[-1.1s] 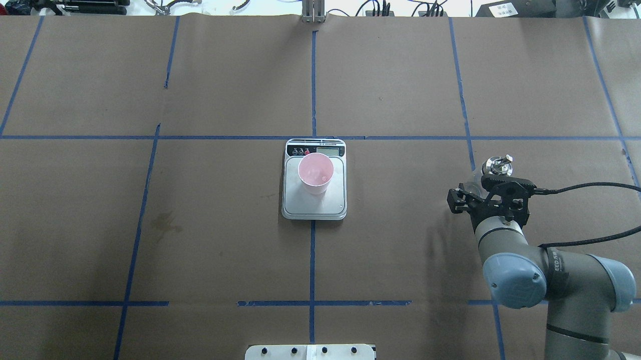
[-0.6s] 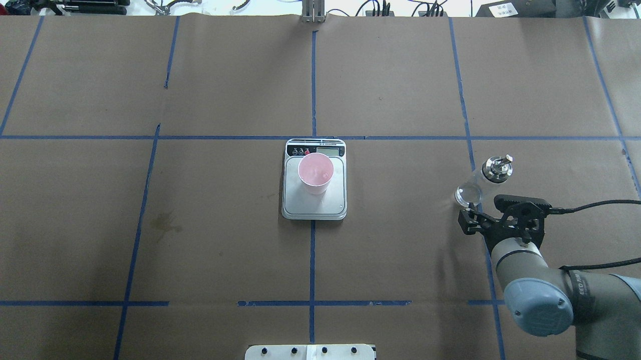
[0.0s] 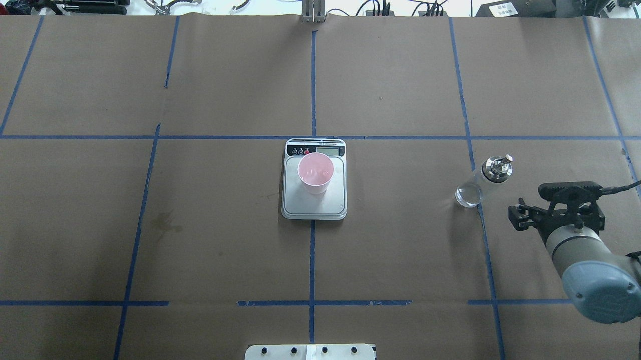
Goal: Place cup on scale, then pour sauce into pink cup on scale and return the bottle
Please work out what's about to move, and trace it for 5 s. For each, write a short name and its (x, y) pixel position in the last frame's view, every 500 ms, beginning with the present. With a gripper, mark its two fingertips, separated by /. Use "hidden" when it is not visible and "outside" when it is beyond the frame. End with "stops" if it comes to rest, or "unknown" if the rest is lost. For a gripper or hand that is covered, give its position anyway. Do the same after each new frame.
black robot gripper: (521, 201)/(550, 202) (577, 163)/(607, 164) outside outside outside outside outside outside outside outside outside

